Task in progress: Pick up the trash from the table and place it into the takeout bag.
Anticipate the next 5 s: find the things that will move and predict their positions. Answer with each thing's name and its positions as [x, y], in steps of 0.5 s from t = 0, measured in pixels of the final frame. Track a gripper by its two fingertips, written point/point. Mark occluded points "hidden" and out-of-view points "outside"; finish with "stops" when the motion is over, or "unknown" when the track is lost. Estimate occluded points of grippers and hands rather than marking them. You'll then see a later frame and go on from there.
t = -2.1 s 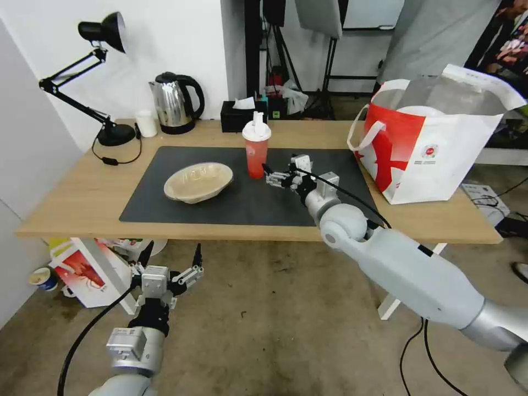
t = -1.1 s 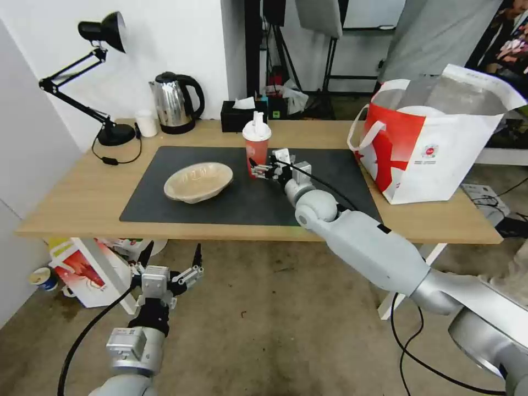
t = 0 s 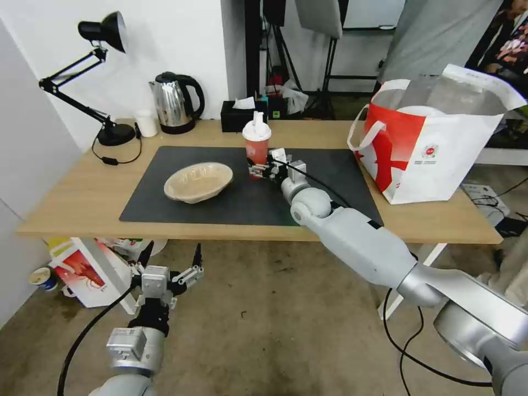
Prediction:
red cup with white lid: [257, 148] [261, 144] [260, 141] [260, 134] [267, 116] [292, 91] [333, 70] [373, 48] [417, 33] [441, 44] [435, 54]
robot's right gripper: [274, 150]/[248, 158] [267, 151]/[253, 155] [262, 151]/[257, 153] [261, 145]/[259, 146] [267, 128]/[265, 129] [291, 93]/[290, 94] [329, 60]/[327, 61] [375, 49]/[373, 51] [406, 48]/[403, 49] [441, 56]/[439, 57] [436, 68]/[434, 69]

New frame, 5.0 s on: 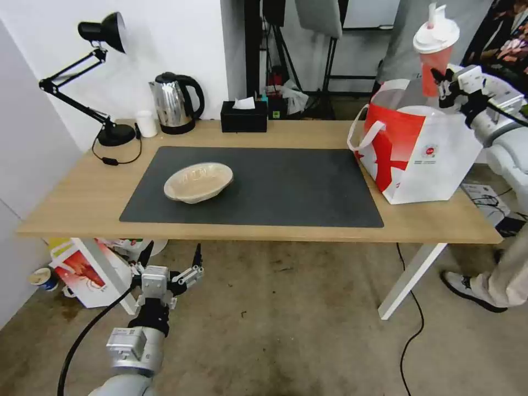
red cup with white lid: [435, 54] [427, 64] hidden hidden hidden hidden hidden hidden hidden hidden hidden
robot's right gripper: [436, 68]/[434, 69] [432, 71]/[421, 77] [444, 68]/[409, 86] [446, 68]/[403, 87] [429, 48]/[381, 57] [440, 43]/[385, 50] [462, 73]/[405, 72] [484, 134]/[423, 128] [470, 187]/[408, 176] [414, 218]/[359, 213] [385, 238]/[333, 237]

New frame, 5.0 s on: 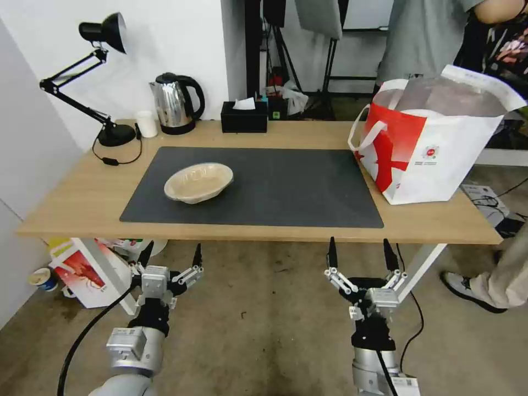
robot's left gripper: [154, 243]/[199, 246] [154, 243]/[199, 246] [154, 243]/[199, 246] [154, 243]/[199, 246] [154, 243]/[199, 246] [154, 243]/[199, 246] [150, 240]/[195, 242] [131, 231]/[177, 235] [107, 232]/[156, 236] [93, 210]/[150, 224] [96, 195]/[156, 213]
robot's right gripper: [385, 238]/[333, 237] [376, 249]/[326, 248] stops

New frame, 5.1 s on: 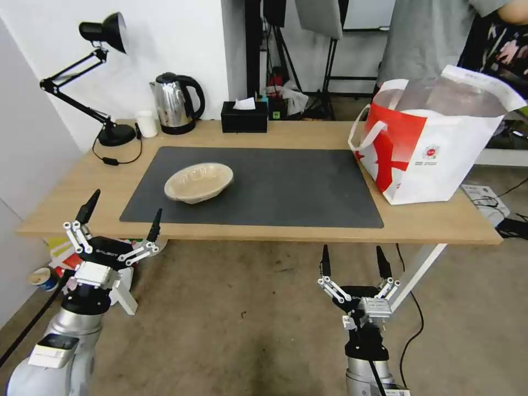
robot's left gripper: [101, 192]/[159, 210] [114, 183]/[164, 208] [124, 180]/[170, 206] [138, 176]/[182, 199] [147, 177]/[188, 200] [152, 176]/[192, 200] [153, 168]/[190, 195] [157, 166]/[193, 194] [164, 175]/[196, 205] [167, 175]/[197, 204] [165, 166]/[195, 196]

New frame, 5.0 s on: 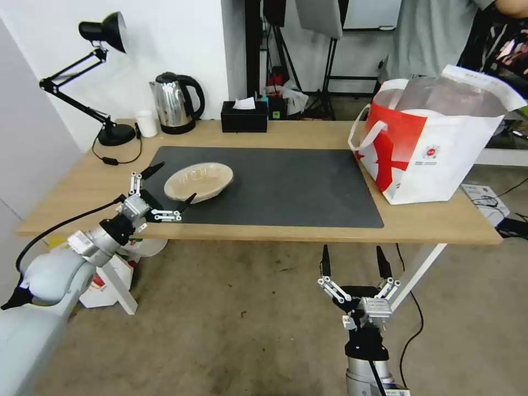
robot's left gripper: [165, 166]/[195, 196] [163, 167]/[192, 196] [157, 172]/[185, 200] [157, 170]/[183, 198] [158, 170]/[183, 198] [163, 173]/[185, 203] [157, 179]/[179, 207] [149, 173]/[171, 202] [154, 172]/[175, 202] [156, 178]/[174, 209] [157, 177]/[174, 207]

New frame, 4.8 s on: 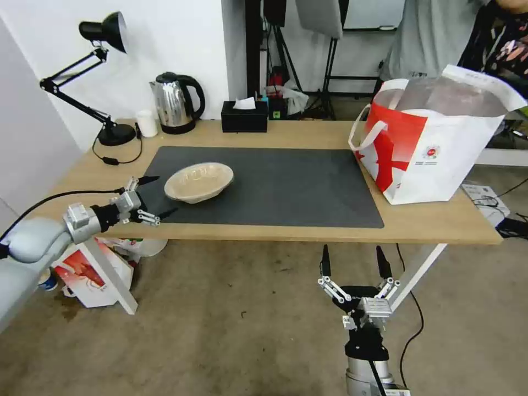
beige oval paper bowl: [199, 182] [199, 182] [199, 182] [199, 182] [198, 181] [191, 176] [186, 172] [196, 172] [202, 168] [205, 145] [200, 111]
robot's left gripper: [159, 179]/[176, 209] [156, 176]/[173, 206] [157, 175]/[173, 206] [161, 179]/[175, 209] [166, 189]/[178, 217] [172, 195]/[176, 207] [175, 201]/[175, 201] [178, 195]/[178, 195] [177, 184]/[177, 185] [176, 164]/[176, 164] [159, 121]/[159, 121]

